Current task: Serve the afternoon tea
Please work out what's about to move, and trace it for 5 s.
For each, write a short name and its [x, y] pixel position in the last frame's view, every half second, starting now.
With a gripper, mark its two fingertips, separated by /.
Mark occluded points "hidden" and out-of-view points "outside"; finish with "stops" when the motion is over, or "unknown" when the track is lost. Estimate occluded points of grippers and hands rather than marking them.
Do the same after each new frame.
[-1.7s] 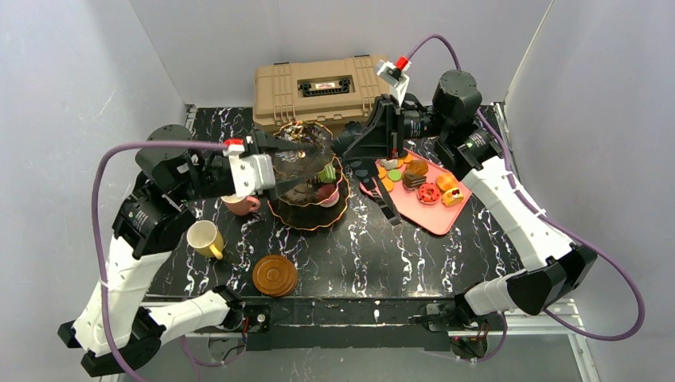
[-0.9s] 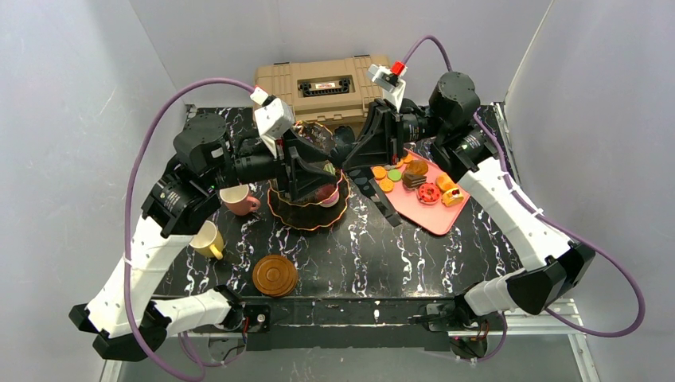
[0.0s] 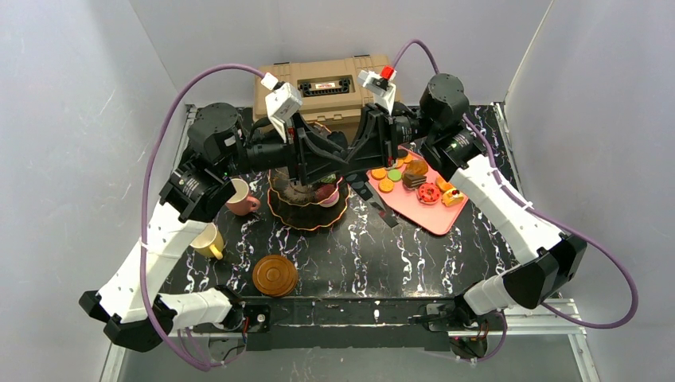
black serving tongs: [365, 184] [354, 174] [346, 166] [352, 160] [353, 156] [356, 151] [360, 163] [363, 171] [363, 172] [364, 178] [365, 182]
robot's left gripper: [346, 153]/[350, 163] [347, 157]/[348, 159] [346, 163]/[347, 165] [345, 161]/[345, 163] [347, 153]/[347, 155] [338, 135]/[342, 158] [319, 150]/[319, 191] [343, 162]/[328, 178] [342, 161]/[332, 170] [343, 149]/[342, 150] [340, 163]/[339, 164]
robot's right gripper: [337, 169]/[337, 169] [339, 172]/[334, 165] [370, 153]/[362, 131] [374, 163]/[377, 150] [355, 174]/[355, 162] [360, 165]/[360, 165] [370, 177]/[370, 177] [369, 181]/[369, 181] [369, 183]/[369, 183] [363, 188]/[365, 187] [360, 149]/[386, 136]

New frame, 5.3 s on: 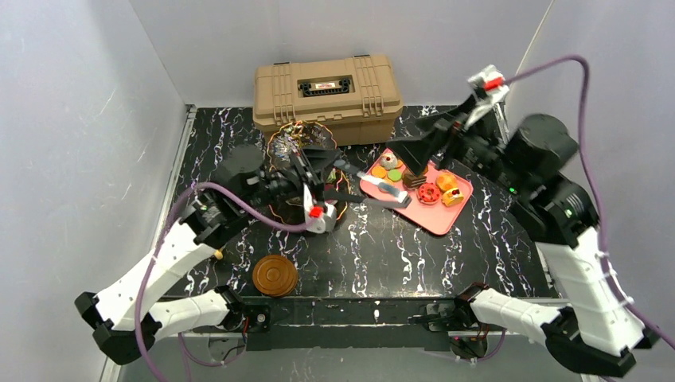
black serving tongs: [366, 185] [359, 197] [366, 197] [370, 189] [374, 183] [375, 177] [377, 173] [375, 169] [370, 169] [371, 163] [386, 161]
robot's left gripper: [341, 152]/[341, 154] [336, 178]/[336, 181] [348, 194]/[348, 197] [354, 191]/[354, 193] [360, 184]/[360, 186] [364, 179]/[364, 181] [361, 173]/[362, 175] [361, 172]/[361, 174] [349, 146]/[357, 185] [324, 140]/[337, 184] [286, 132]/[311, 173]
robot's right gripper: [387, 139]/[413, 120] [377, 193]/[384, 155] [368, 199]/[357, 159] [381, 213]/[361, 172] [377, 205]/[358, 166] [370, 200]/[354, 162] [363, 196]/[350, 161] [357, 190]/[348, 161] [354, 188]/[350, 168] [352, 182]/[351, 166] [362, 165]/[372, 150]

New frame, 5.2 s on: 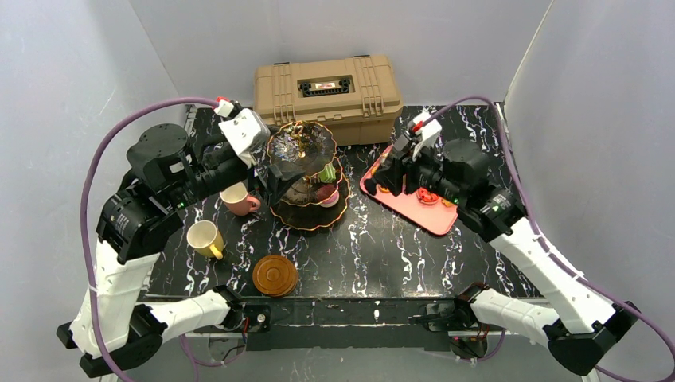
black serving tongs: [393, 161] [419, 179] [421, 181] [423, 182] [425, 185] [427, 186] [425, 183] [403, 178] [372, 179] [343, 183] [328, 185]
red donut: [428, 193] hidden hidden hidden hidden hidden [411, 187] [387, 184] [352, 183] [323, 185] [308, 186]
robot's right gripper: [376, 172]/[390, 163] [415, 184]/[434, 180] [422, 182]/[446, 181] [422, 178]/[445, 179] [423, 179]/[447, 181] [423, 183]/[445, 185] [425, 180]/[439, 180] [402, 173]/[415, 170] [346, 182]/[359, 175] [320, 187]/[333, 179] [311, 184]/[329, 175]

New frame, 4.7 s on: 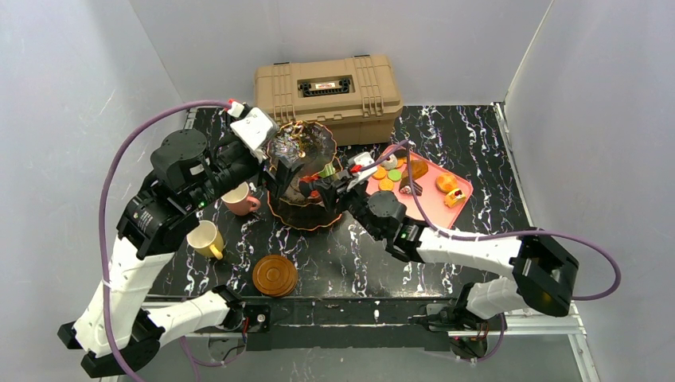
black serving tongs: [330, 185] [326, 185] [334, 184] [373, 182] [415, 174] [419, 179] [417, 179] [406, 182] [380, 189] [361, 196] [342, 203]
chocolate cake slice: [410, 187] [410, 187] [410, 187] [410, 187] [410, 187] [409, 187] [405, 187] [391, 190] [367, 195] hidden hidden
robot's right gripper: [316, 183]/[329, 176] [310, 184]/[331, 174] [312, 181]/[332, 171] [359, 182]/[381, 174] [405, 173]/[429, 172] [409, 178]/[432, 177] [407, 178]/[424, 176] [406, 176]/[420, 174] [362, 197]/[375, 191] [331, 213]/[344, 205] [323, 205]/[336, 198]

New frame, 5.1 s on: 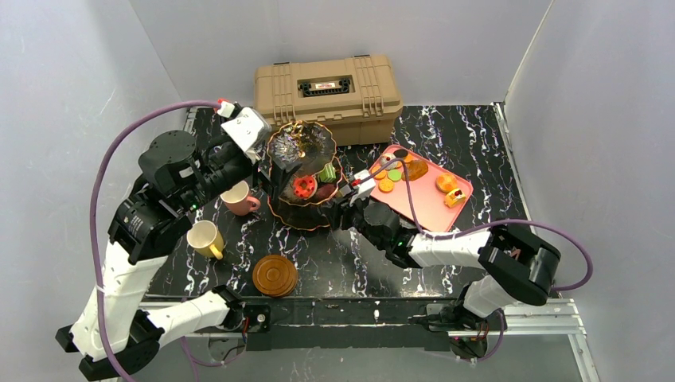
black serving tongs: [337, 205] [337, 205] [349, 198] [389, 195] [428, 191] [454, 188] [455, 187] [455, 181] [411, 154] [354, 126] [342, 118]
yellow cake slice: [455, 197] [455, 197] [455, 197] hidden hidden hidden hidden hidden [355, 142] [337, 138] [330, 132]
robot's right gripper: [322, 206]/[337, 198] [320, 203]/[338, 194] [328, 199]/[346, 190] [402, 171]/[424, 171] [445, 176]/[467, 182] [456, 180]/[477, 188] [452, 178]/[472, 186] [458, 180]/[464, 181] [415, 149]/[422, 149] [331, 126]/[338, 123] [336, 127]/[342, 123]

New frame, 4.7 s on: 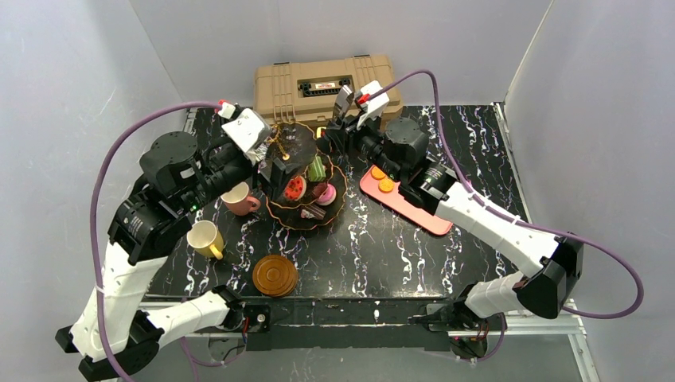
black serving tongs: [336, 118] [346, 118] [337, 117] [330, 120] [361, 127] [433, 158] [450, 172] [451, 169] [449, 170] [441, 166] [381, 182]
yellow cake slice: [322, 134] [337, 131] [325, 133] [311, 147] stops
orange pastry roll: hidden hidden hidden hidden hidden hidden hidden [444, 180] [443, 181] [429, 173] [368, 191]
robot's right gripper: [329, 127]/[335, 124] [341, 125]/[348, 122] [339, 119]/[346, 115] [318, 130]/[336, 118] [348, 121]/[366, 113] [425, 152]/[441, 152] [447, 169]/[464, 172] [447, 162]/[470, 168] [446, 168]/[462, 171] [433, 156]/[445, 157] [360, 183]/[371, 179]

